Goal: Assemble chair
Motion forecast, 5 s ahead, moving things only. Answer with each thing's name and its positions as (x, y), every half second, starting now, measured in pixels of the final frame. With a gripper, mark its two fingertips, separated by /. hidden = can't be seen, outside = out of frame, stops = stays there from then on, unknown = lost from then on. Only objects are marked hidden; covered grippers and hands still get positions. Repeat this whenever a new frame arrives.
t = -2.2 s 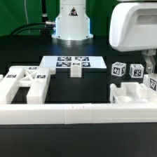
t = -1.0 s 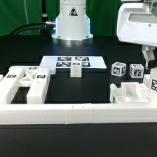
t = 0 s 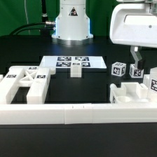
gripper: (144, 69)/outside (145, 74)/outside (146, 75)/outside (154, 75)/outside (153, 75)/outside (151, 74)/outside (150, 73)/outside (144, 71)/outside (148, 72)/outside (148, 74)/outside (148, 76)/outside

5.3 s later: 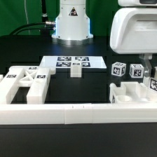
white chair seat: (134, 96) (133, 94) (127, 93) (126, 93) (128, 94) stops
white chair leg: (156, 83) (156, 83) (148, 82) (147, 83) (148, 83) stops
gripper: (153, 76)/outside (155, 75)/outside (145, 74)/outside (137, 67)/outside (117, 36)/(151, 38) (117, 38)/(152, 40) (86, 46)/(115, 47) (77, 46)/(106, 48) (62, 54)/(89, 56) (63, 57)/(89, 57) (62, 57)/(88, 57)

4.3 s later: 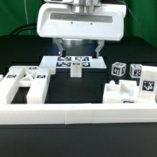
white chair leg: (76, 69) (76, 69) (76, 69) (76, 69) (76, 69) (76, 69) (76, 69) hidden hidden hidden (86, 56)
gripper: (66, 57)/(92, 57) (61, 57)/(87, 57) (61, 60)/(85, 60) (60, 60)/(85, 61) (62, 61)/(86, 63) (66, 65)/(91, 66) (67, 68)/(91, 69) (66, 70)/(90, 71) (68, 69)/(86, 70) (74, 65)/(85, 66) (78, 57)/(90, 58)

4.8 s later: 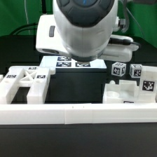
white chair leg: (84, 55) (88, 56) (92, 58) (96, 63) (103, 66) (118, 72) (119, 73) (123, 70) (120, 72) (116, 74) (114, 76)
gripper: (78, 55)/(90, 57) (77, 59)/(89, 60) (86, 54)/(100, 55) (88, 60)/(103, 61) (96, 57)/(113, 57) (111, 62)/(127, 63) (112, 62)/(128, 63) (116, 60)/(131, 60) (114, 58)/(129, 58) (108, 60)/(123, 61) (107, 67)/(122, 68)

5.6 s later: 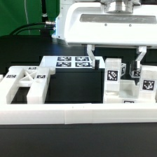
white chair seat: (128, 94) (128, 94) (128, 94) (128, 94) (128, 94) (128, 94) (127, 94) (127, 94) (126, 94) (124, 94) (124, 94)
white chair leg: (148, 82) (148, 82) (148, 82) (148, 82) (148, 82) (148, 82) (148, 82) (148, 82) (147, 81) (146, 79) (146, 79)
white chair leg: (113, 78) (113, 78) (113, 78) (113, 78) (113, 78) (113, 78) (113, 78) (114, 78) (114, 78) (116, 79) (116, 79)
gripper: (102, 68)/(129, 69) (94, 62)/(129, 63) (94, 60)/(128, 61) (92, 62)/(125, 62) (98, 65)/(126, 66) (106, 65)/(120, 65) (105, 65)/(119, 66) (108, 65)/(119, 67) (110, 66)/(117, 69) (114, 67)/(116, 70) (111, 64)/(123, 71)

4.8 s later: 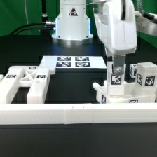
white chair seat: (124, 94) (124, 94) (124, 94) (124, 94) (125, 94) (126, 94) (128, 94) (129, 95) stops
white chair leg: (146, 79) (146, 79) (146, 79) (146, 79) (147, 79) (148, 78) (150, 78) stops
white chair leg: (116, 79) (116, 79) (116, 79) (116, 79) (117, 79) (118, 79) (121, 80) (123, 81) (125, 81) stops
gripper: (113, 66)/(117, 72) (107, 65)/(126, 71) (101, 68)/(133, 70) (99, 69)/(134, 69) (108, 69)/(124, 69) (111, 69)/(124, 70) (114, 69)/(123, 71) (117, 69)/(122, 72) (122, 69)/(121, 72) (124, 68)/(119, 74) (119, 67)/(126, 74)

